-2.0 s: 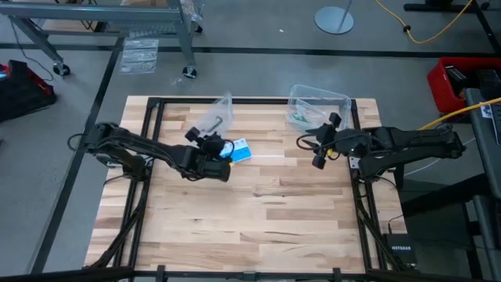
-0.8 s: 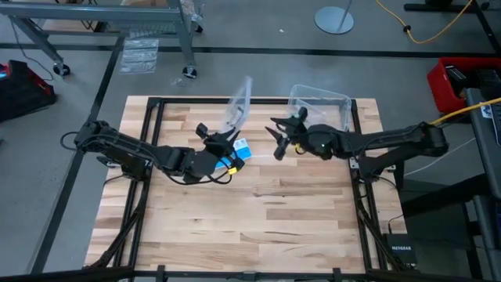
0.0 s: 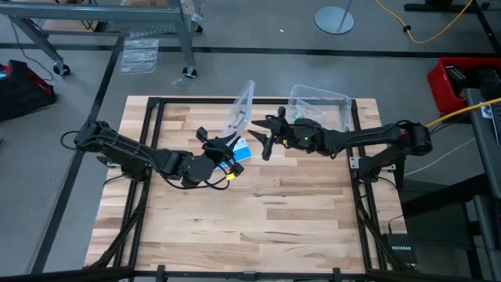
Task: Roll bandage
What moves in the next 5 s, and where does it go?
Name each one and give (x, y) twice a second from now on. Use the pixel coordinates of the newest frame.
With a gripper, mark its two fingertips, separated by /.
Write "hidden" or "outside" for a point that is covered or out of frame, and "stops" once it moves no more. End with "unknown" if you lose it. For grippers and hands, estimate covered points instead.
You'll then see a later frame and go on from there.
clear plastic lid with black handle: (240, 111) (241, 116) (245, 118) (246, 119) (252, 117) (274, 102) (307, 82) (323, 88) (330, 93) stops
robot's left gripper: (238, 133)/(239, 134) (238, 138)/(239, 138) (241, 139)/(242, 140) (241, 139)/(242, 140) (234, 128)/(240, 134) (225, 121)/(232, 126) (225, 125)/(231, 130) (228, 126)/(234, 132) stops
robot's right gripper: (249, 130)/(252, 122) (249, 122)/(253, 115) (247, 125)/(251, 118) (248, 123)/(249, 121) (254, 119)/(255, 117) (277, 105)/(278, 104) (315, 86)/(316, 85) (325, 94)/(326, 92) (333, 92)/(334, 90) (326, 94)/(327, 93) (329, 91)/(329, 90)

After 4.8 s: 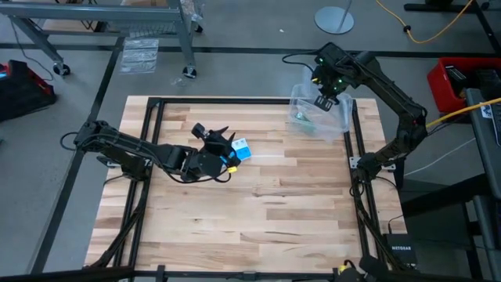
clear plastic lid with black handle: (325, 96) (334, 92) (337, 91) (333, 97) (323, 97) (314, 96) (305, 98) (296, 99) (290, 101) (289, 104) (289, 106)
clear plastic box: (320, 113) (323, 110) (322, 110) (323, 110) (313, 109) (302, 109) (296, 109) (292, 109) (289, 110) stops
robot's left gripper: (229, 126)/(235, 131) (230, 127)/(235, 132) (230, 127)/(235, 132) (230, 127)/(235, 132) (230, 127)/(235, 132) (228, 120)/(233, 124) (241, 106)/(246, 109) (248, 103)/(253, 105) (253, 105)/(257, 107) stops
robot's right gripper: (326, 93)/(327, 92) (333, 89)/(334, 87) (336, 87)/(337, 85) (331, 95)/(332, 94) (322, 95)/(323, 94) (310, 94)/(311, 93) (306, 96)/(307, 95) (293, 99)/(294, 98) (287, 101)/(287, 100) (281, 106)/(281, 105) (280, 107)/(281, 105)

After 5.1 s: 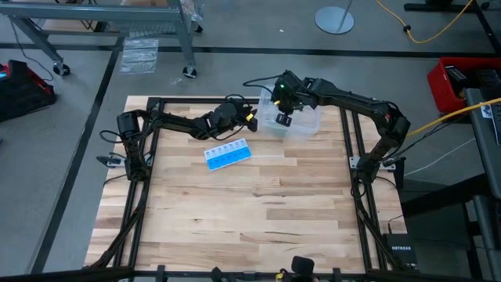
robot's left gripper: (254, 108)/(258, 110) (254, 108)/(258, 110) (250, 104)/(254, 107) (250, 103)/(254, 106) (249, 98)/(253, 101) (227, 103)/(231, 109) (202, 145)/(203, 151) (212, 167)/(212, 173) (210, 170)/(210, 176) (210, 166)/(211, 172) (212, 156)/(212, 163)
robot's right gripper: (280, 107)/(281, 104) (278, 111)/(281, 102) (284, 105)/(288, 94) (283, 107)/(287, 97) (286, 94)/(291, 82) (310, 95)/(314, 83) (334, 121)/(334, 108) (316, 147)/(316, 135) (297, 157)/(297, 146) (296, 162)/(296, 152) (298, 167)/(298, 156)

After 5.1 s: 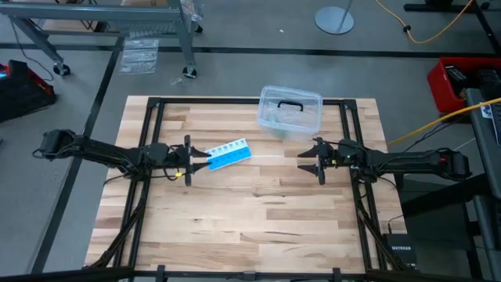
robot's left gripper: (212, 157)/(213, 163) (212, 156)/(213, 163) (211, 159)/(211, 165) (209, 162)/(209, 168) (207, 163)/(208, 169) (206, 163)/(206, 169) (199, 161)/(199, 166) (195, 158)/(196, 164) stops
robot's right gripper: (298, 167)/(298, 157) (298, 166)/(299, 156) (299, 159)/(301, 149) (301, 153)/(306, 144) (303, 156)/(308, 147) (303, 155)/(307, 146) (306, 146)/(310, 137) (312, 141)/(316, 132) stops

